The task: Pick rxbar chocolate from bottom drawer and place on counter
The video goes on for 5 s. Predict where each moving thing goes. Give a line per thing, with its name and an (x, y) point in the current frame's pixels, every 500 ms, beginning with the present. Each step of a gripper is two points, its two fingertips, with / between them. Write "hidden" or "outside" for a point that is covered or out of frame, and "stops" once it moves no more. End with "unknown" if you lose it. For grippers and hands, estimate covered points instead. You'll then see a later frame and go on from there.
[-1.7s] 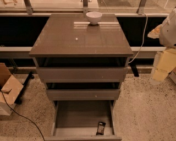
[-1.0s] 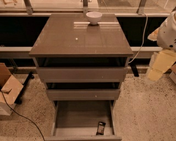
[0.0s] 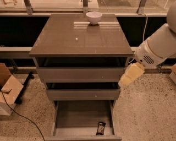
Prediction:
robot gripper: (121, 85)/(135, 54) (116, 92)/(130, 65) (113, 95)/(128, 72) (110, 98)/(125, 77) (104, 101)/(119, 83) (100, 104)/(116, 89) (99, 107)/(115, 93) (93, 109)/(110, 97) (90, 112)/(107, 102) (88, 115)/(106, 107) (87, 118)/(105, 112)

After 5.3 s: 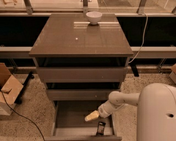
robot gripper: (86, 120)/(105, 115) (87, 119)/(105, 115) (87, 119)/(106, 116) (88, 119)/(106, 118) (89, 119)/(107, 121) (89, 121)/(107, 125) (89, 123)/(107, 128) (89, 123)/(108, 129) (89, 123)/(107, 128) stops

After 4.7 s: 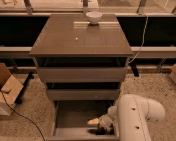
black rxbar chocolate bar: (101, 129) (100, 129) (97, 128) (94, 128) (93, 128) stops
robot gripper: (88, 123)/(107, 129) (88, 124)/(105, 129) (91, 126)/(101, 129) (94, 128)/(98, 129) (94, 128)/(97, 129) (94, 128)/(96, 129) (94, 128)/(96, 129) (94, 128)/(96, 129) (93, 128)/(96, 129) (86, 125)/(98, 129) (81, 123)/(98, 129)

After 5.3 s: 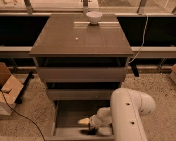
black rxbar chocolate bar: (92, 128) (92, 128) (92, 128) (81, 129) (75, 130) stops
robot gripper: (79, 122)/(98, 128) (78, 123)/(97, 128) (79, 125)/(97, 128) (82, 126)/(89, 128) (83, 128)/(85, 128) (83, 127)/(89, 128) (78, 124)/(95, 129) (76, 124)/(94, 130) (73, 126)/(91, 129) (69, 127)/(87, 130) (67, 127)/(84, 129)

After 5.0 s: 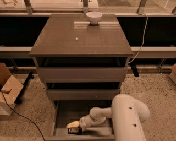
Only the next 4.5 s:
black rxbar chocolate bar: (75, 130) (74, 130) (73, 131) (72, 131) (71, 131) stops
robot gripper: (67, 127)/(84, 129) (67, 126)/(83, 130) (67, 127)/(81, 130) (69, 128)/(79, 130) (70, 129)/(76, 130) (72, 130)/(75, 130) (73, 129)/(76, 130) (72, 128)/(78, 130) (68, 126)/(80, 130) (66, 125)/(82, 130)

